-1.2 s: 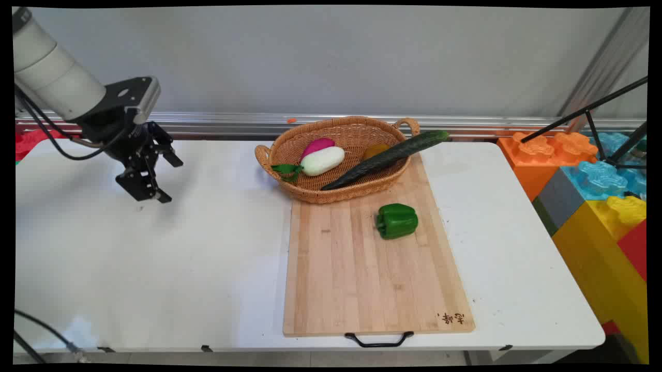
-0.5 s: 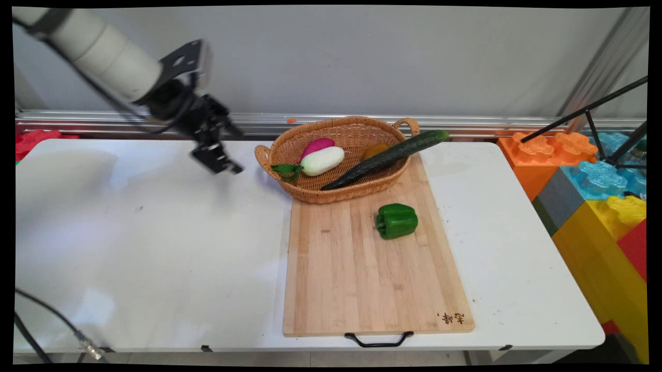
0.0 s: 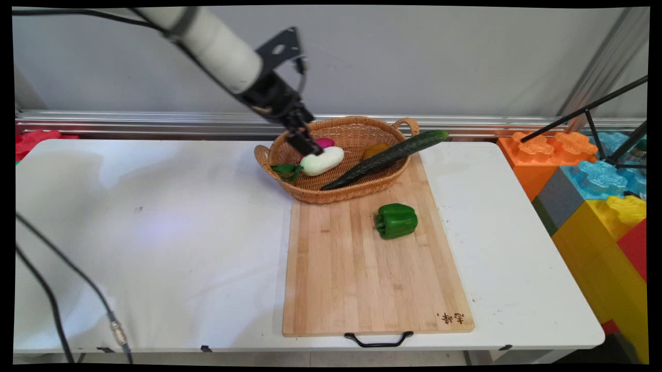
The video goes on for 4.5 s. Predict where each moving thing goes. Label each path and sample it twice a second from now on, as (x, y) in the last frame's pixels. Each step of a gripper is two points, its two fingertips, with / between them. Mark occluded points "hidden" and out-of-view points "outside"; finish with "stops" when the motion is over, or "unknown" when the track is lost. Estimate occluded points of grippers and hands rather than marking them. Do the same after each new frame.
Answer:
long dark green cucumber: (389, 157) (389, 157) (389, 157) (388, 157) (386, 156) (398, 130) (414, 133) (411, 179) (401, 229) (395, 251)
black robot gripper: (320, 153)/(311, 121) (337, 161)/(328, 134) (355, 169)/(344, 148) (361, 171)/(352, 155) (359, 169)/(354, 159) (370, 147)/(364, 137) (378, 154)/(372, 141) (368, 196)/(365, 182) (356, 242)/(357, 225) (350, 263)/(353, 246)

